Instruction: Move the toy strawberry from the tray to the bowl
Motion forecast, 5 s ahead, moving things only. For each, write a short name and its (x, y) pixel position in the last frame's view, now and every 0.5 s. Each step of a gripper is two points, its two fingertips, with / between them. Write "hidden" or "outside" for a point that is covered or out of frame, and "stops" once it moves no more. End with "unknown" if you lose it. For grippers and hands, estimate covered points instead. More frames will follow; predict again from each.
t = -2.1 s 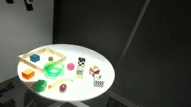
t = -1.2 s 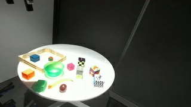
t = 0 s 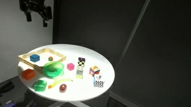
gripper: (44, 27)/(30, 22) (51, 34)/(38, 29) (54, 40)/(43, 36) (55, 43)/(45, 40) (56, 44)/(47, 41) (56, 44)/(47, 41) (55, 45)/(45, 42) (55, 47)/(45, 44) (55, 48)/(45, 46) (54, 52)/(45, 50) (55, 55)/(46, 53)

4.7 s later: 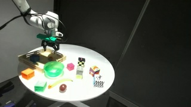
toy strawberry: (51, 59) (51, 59) (51, 59) (51, 59) (51, 59) (51, 59) (51, 58) (51, 57) (51, 55) (51, 51) (53, 47)
gripper: (55, 54)/(45, 51) (55, 55)/(46, 53) (56, 55)/(47, 53) (57, 55)/(48, 53) (56, 57)/(48, 55) (56, 58)/(48, 56) (54, 59)/(49, 58) (53, 59)/(50, 58) (53, 56)/(49, 55) (54, 52)/(50, 51) (55, 48)/(51, 47)

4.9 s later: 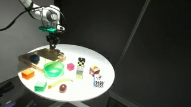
toy strawberry: (52, 48) (55, 47) (58, 48) (61, 52) (52, 70) (50, 73) (51, 72) (54, 72) (56, 72) stops
gripper: (55, 48)/(51, 47) (57, 47)/(54, 45) (60, 47)/(57, 46) (64, 50)/(61, 49) (66, 55)/(63, 53) (66, 56)/(63, 53) (64, 54)/(61, 52) (58, 50)/(51, 46) (50, 46)/(41, 43) (44, 42)/(34, 38) (41, 39)/(31, 35)

